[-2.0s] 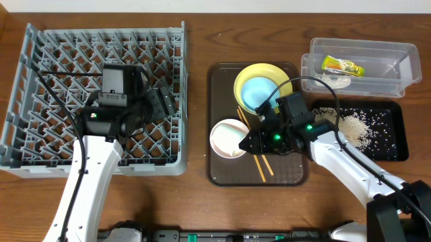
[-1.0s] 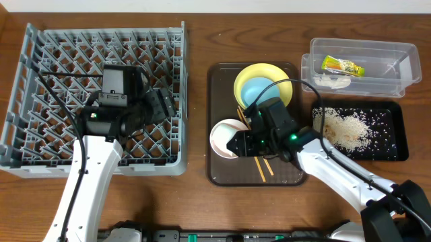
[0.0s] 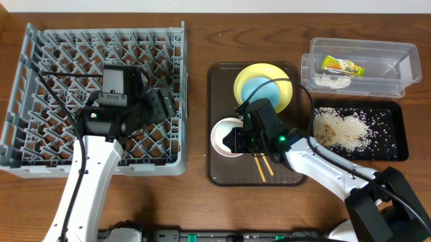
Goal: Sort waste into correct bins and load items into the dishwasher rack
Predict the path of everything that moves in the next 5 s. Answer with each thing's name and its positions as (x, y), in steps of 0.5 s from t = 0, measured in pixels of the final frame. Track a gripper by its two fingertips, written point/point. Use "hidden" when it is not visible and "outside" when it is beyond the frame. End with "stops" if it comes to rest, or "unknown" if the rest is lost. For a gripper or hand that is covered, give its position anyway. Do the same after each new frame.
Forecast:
white cup: (230, 135) (231, 133) (238, 104) (230, 97) (228, 99) (224, 102) (222, 103) (214, 100) (194, 95) (141, 107) (123, 122)
robot's left gripper: (146, 112)/(173, 101) (146, 112)/(173, 101) (173, 95)/(196, 88) (206, 100)/(216, 89) (211, 104)/(219, 93) (224, 108)/(235, 99) (225, 105)/(234, 97) (223, 106)/(234, 99) (184, 94)/(200, 87) (118, 107)/(139, 97) (108, 126)/(130, 117)
robot's right gripper: (224, 142)/(226, 142) (226, 134)/(226, 134) (235, 109)/(235, 109) (230, 106)/(230, 106) (231, 108)/(231, 108) (223, 116)/(223, 116) (223, 116)/(223, 116) (226, 122)/(222, 109) (230, 117)/(232, 110) (252, 115)/(262, 113) (272, 108)/(287, 105)

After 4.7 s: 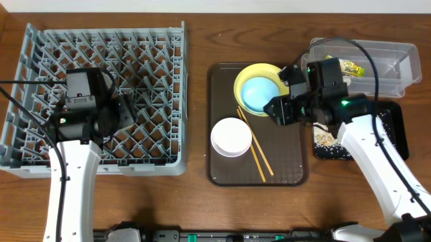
white cup: (123, 119) (123, 124) (124, 130) stops
pale pink bowl: (231, 137) (231, 137) (231, 137) (231, 137) (231, 137) (231, 137) (231, 137) (231, 137) (230, 137) (222, 129) (206, 110)
robot's left gripper: (107, 120)/(130, 110) (112, 130)/(133, 122) (109, 136)/(137, 126) (116, 116)/(145, 104) (182, 110)/(209, 110) (209, 126)/(233, 131) (236, 128)/(259, 140) (244, 142)/(258, 151) (246, 146)/(252, 149) (244, 144)/(247, 146) (243, 144)/(244, 144)
robot's right gripper: (266, 108)/(279, 105) (273, 108)/(287, 105) (272, 108)/(288, 105) (272, 110)/(290, 106) (272, 110)/(290, 106) (279, 112)/(296, 109) (303, 109)/(323, 112) stops

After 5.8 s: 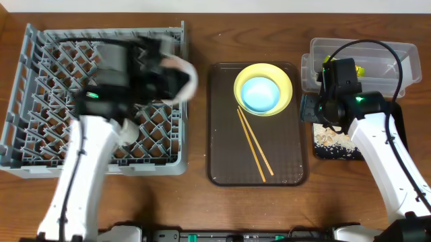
pale pink bowl: (179, 80) (142, 65) (129, 66) (126, 74) (125, 85) (121, 89) stops
robot's left gripper: (184, 76)/(185, 75) (135, 54)/(135, 54) (120, 58)/(119, 57) (115, 69)/(115, 67) (107, 85)/(109, 73) (118, 64)/(132, 54) (203, 73)/(224, 77) (246, 66)/(267, 75) (269, 83)/(288, 94) (267, 95)/(281, 103) (268, 106)/(272, 108)
robot's right gripper: (303, 109)/(323, 112) (303, 109)/(323, 113) (303, 109)/(323, 113) (303, 110)/(323, 113) (303, 110)/(323, 114) (307, 109)/(328, 113) (328, 112)/(348, 120) (331, 115)/(354, 125) stops

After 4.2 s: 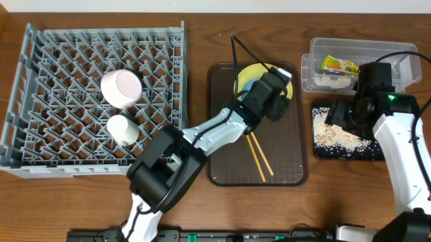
light blue bowl: (260, 94) (256, 94) (253, 95) (252, 96) (252, 96) (244, 87) (197, 51) (159, 48) (151, 52) (147, 52) (143, 51)
robot's left gripper: (268, 89)/(286, 99) (268, 101)/(276, 106) (268, 105)/(272, 108) (267, 105)/(271, 108) (270, 104)/(271, 105) (271, 96)/(272, 96) (213, 47)/(213, 47) (152, 33)/(152, 33) (146, 40)/(146, 40) (145, 39)/(145, 38) (136, 35)/(136, 35)

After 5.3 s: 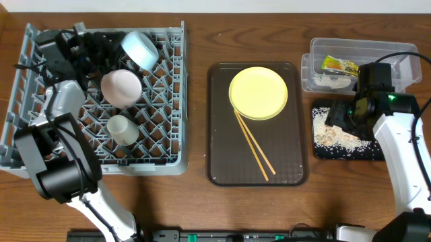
light blue bowl: (140, 50) (140, 61) (143, 67) stops
robot's left gripper: (124, 42)/(123, 34) (117, 48)/(116, 36) (98, 37)/(100, 19) (157, 67)/(180, 56) (212, 105)/(242, 103) (230, 144)/(256, 133) (228, 153)/(249, 145) (226, 154)/(249, 146) (229, 151)/(252, 144) stops

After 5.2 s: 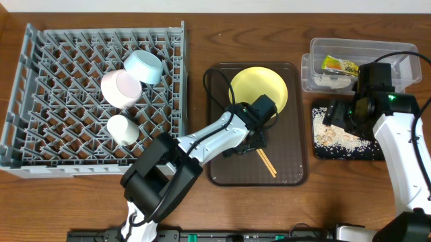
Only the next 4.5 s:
wooden chopstick: (253, 145) (244, 152) (244, 152) (236, 147) (217, 132) (193, 110) (177, 100) (168, 99) stops
robot's left gripper: (231, 150)/(255, 144) (224, 155)/(247, 150) (237, 150)/(246, 148) (236, 144)/(237, 143) (223, 130)/(224, 130) (198, 102)/(199, 102) (168, 94)/(168, 94) (167, 95)/(169, 95) (165, 100)/(180, 100) (208, 107)/(226, 102)

